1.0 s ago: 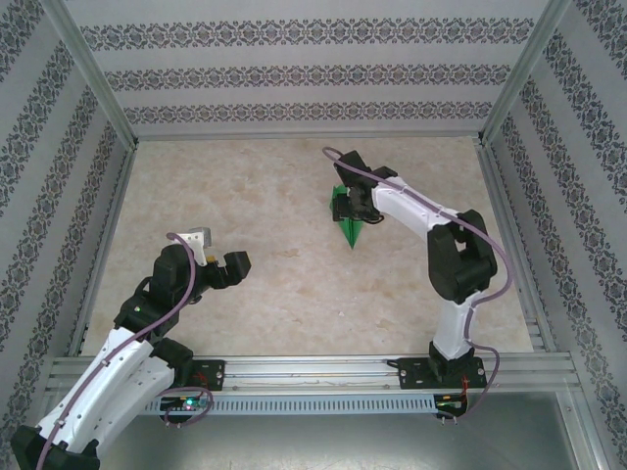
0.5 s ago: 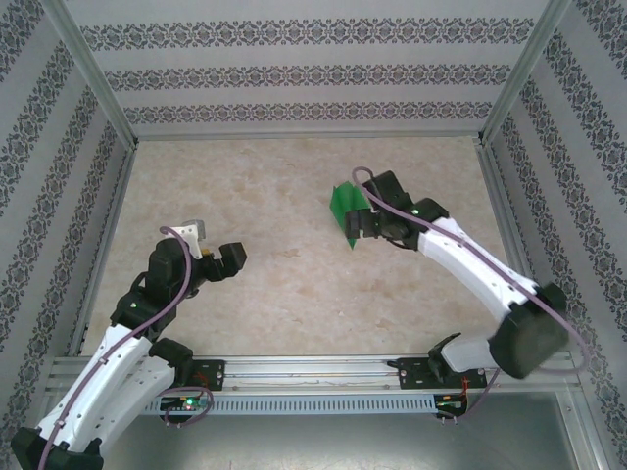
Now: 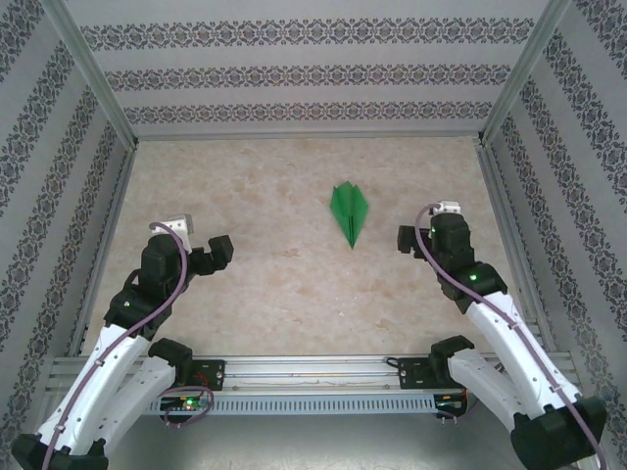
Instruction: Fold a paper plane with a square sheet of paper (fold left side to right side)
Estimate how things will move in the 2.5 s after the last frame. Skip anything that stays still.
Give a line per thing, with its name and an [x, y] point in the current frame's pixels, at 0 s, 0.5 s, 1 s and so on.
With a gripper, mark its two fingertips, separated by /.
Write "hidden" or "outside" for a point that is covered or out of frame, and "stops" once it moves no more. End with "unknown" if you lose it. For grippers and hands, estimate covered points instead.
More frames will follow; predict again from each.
robot's left gripper: [189, 244]/[225, 239] [174, 242]/[212, 237] [164, 252]/[201, 245] [171, 240]/[206, 235] [183, 226]/[216, 225] [186, 217]/[219, 217]
robot's right gripper: [408, 229]/[446, 232] [421, 242]/[455, 249] [408, 216]/[442, 218] stops

